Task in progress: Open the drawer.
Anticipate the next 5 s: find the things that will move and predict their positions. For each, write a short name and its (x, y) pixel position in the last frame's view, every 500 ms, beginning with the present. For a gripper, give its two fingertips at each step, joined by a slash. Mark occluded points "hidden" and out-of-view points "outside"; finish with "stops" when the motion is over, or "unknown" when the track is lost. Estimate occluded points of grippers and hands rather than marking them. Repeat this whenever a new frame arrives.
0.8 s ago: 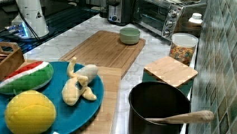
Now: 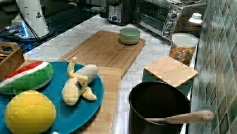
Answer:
wooden drawer: hidden hidden hidden hidden hidden hidden hidden hidden hidden (59, 91) (63, 81)
robot gripper: outside outside (97, 38)/(105, 30) (91, 43)/(99, 35) (81, 53)/(90, 44) (73, 62)/(83, 52) (76, 69)/(86, 61) (77, 72)/(86, 65) (76, 71)/(83, 66) (76, 70)/(81, 65) (80, 62)/(87, 57)

